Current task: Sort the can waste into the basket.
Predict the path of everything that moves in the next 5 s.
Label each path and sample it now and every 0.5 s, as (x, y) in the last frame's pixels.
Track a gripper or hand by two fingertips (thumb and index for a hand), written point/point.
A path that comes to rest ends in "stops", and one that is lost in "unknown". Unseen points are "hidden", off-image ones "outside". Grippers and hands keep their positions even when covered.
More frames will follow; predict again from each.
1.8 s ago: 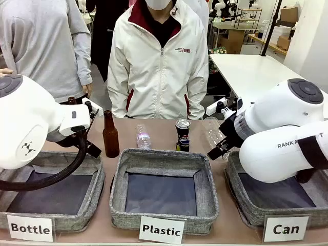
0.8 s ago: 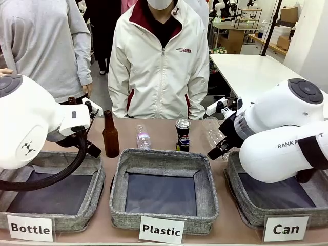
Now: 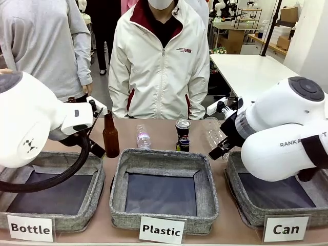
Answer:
large clear plastic bottle: (218, 138) (218, 138) (218, 138) (218, 138) (218, 138) (218, 138) (218, 138) (218, 138) (218, 132) (215, 132) (175, 168)
human hand on the right: outside outside outside outside outside outside (192, 105)/(194, 109) (199, 120)/(209, 124) (204, 123)/(222, 127) (200, 121)/(224, 123) (168, 157)/(182, 167)
robot's left gripper: (103, 157)/(85, 145) (90, 143)/(73, 131) outside outside outside outside stops
robot's right gripper: (228, 143)/(211, 156) (247, 127)/(229, 130) (320, 117)/(327, 102) outside outside outside (314, 118)/(293, 107) (297, 125)/(272, 120) outside outside outside

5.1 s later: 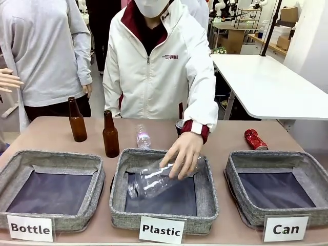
large clear plastic bottle: (165, 177) (161, 190) stops
small plastic bottle with blue cap: (143, 139) (143, 139) (143, 139) (143, 139) (143, 139) (143, 139) (143, 139) (143, 139) (143, 139) (147, 131) (153, 145)
crushed red can: (256, 141) (256, 141) (256, 141) (256, 141) (256, 141) (256, 141) (256, 141) (256, 141) (256, 141) (257, 141) (262, 138)
human hand on the left: outside outside outside outside outside outside (133, 115)/(129, 119) (140, 122)/(136, 125) (149, 131)/(145, 133) (151, 124)/(144, 126) (154, 129)/(147, 132)
human hand on the right: (161, 166)/(171, 177) (179, 134)/(183, 138) (184, 121)/(186, 125) outside outside outside outside outside outside outside outside
robot's right gripper: outside outside/(318, 114) (327, 129)/(307, 117) (294, 129)/(270, 125) (287, 129)/(261, 129) (272, 130)/(250, 131) (266, 131)/(246, 131) (264, 134)/(245, 134) (263, 138)/(244, 138) (260, 141)/(246, 141) (255, 141)/(250, 141)

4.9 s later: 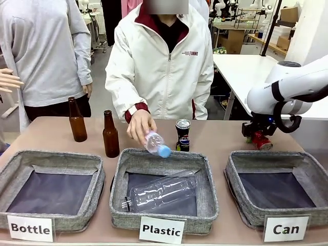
small plastic bottle with blue cap: (153, 142) (151, 156) (149, 170) (148, 179) stops
crushed red can: (260, 140) (270, 132) (281, 123) (295, 129) (307, 153) (302, 166) (287, 174) (265, 189) (260, 193) stops
human hand on the left: (155, 130)/(148, 133) (151, 124)/(145, 128) (146, 119)/(142, 123) (143, 115)/(141, 119) outside outside outside outside (136, 111)/(133, 115) (131, 121)/(123, 123) (123, 133)/(110, 134)
robot's right gripper: (254, 141)/(251, 141) (253, 138)/(253, 138) (260, 125)/(259, 125) (280, 137)/(280, 137) (289, 176)/(289, 176) (290, 174)/(297, 185) (290, 171)/(300, 187) (287, 167)/(295, 182) (280, 162)/(287, 165) (276, 123)/(279, 101) (283, 103)/(290, 78)

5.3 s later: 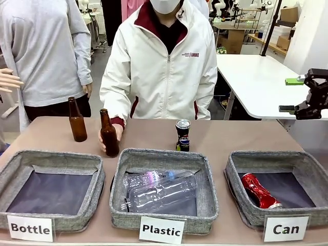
brown glass bottle: (109, 135) (91, 158) (73, 181) (72, 184) (71, 186) stops
human hand on the left: (119, 140)/(102, 140) (100, 158)/(81, 163) (81, 175)/(60, 186) (98, 148)/(85, 156) (114, 121)/(110, 126) (123, 104)/(125, 108) (122, 102)/(125, 105) (120, 101)/(122, 105) (109, 99)/(104, 103) (83, 113)/(68, 113) (83, 129)/(69, 126)
robot's right gripper: (279, 108)/(285, 83) (281, 108)/(287, 83) (281, 108)/(287, 83) (281, 108)/(288, 83) (278, 112)/(282, 88) (238, 120)/(237, 114) (214, 126)/(214, 130) (214, 126)/(214, 130) (209, 123)/(210, 134) (199, 125)/(199, 137) (187, 133)/(188, 145)

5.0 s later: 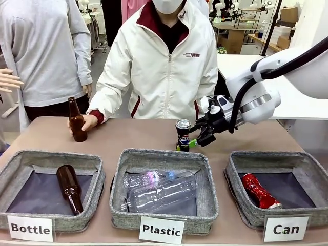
dented black Pepsi can: (183, 136) (183, 136) (182, 136) (182, 135) (182, 134) (187, 127) (211, 114) (252, 126) (264, 140) (276, 155) (278, 187)
brown glass bottle: (77, 122) (68, 125) (53, 129) (48, 166) (43, 184) stops
human hand on the left: (83, 129)/(69, 126) (76, 132)/(58, 130) (66, 136)/(42, 137) (55, 161)/(36, 169) (54, 159)/(44, 166) (85, 109)/(80, 112) outside outside outside outside outside
robot's right gripper: (187, 133)/(188, 145) (178, 133)/(179, 144) (177, 132)/(178, 142) (176, 133)/(176, 141) (174, 135)/(175, 139) (176, 134)/(176, 135) (195, 118)/(195, 118) (251, 144)/(251, 144) (271, 165)/(271, 165) (268, 161)/(282, 172) (267, 162)/(282, 173)

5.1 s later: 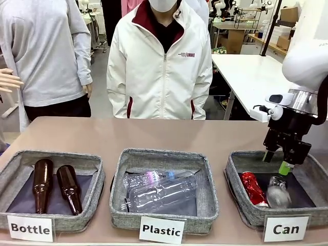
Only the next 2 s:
robot's right gripper: (268, 163)/(281, 173) (259, 149)/(267, 155) (263, 126)/(269, 120) (273, 128)/(277, 119) (271, 127)/(276, 119)

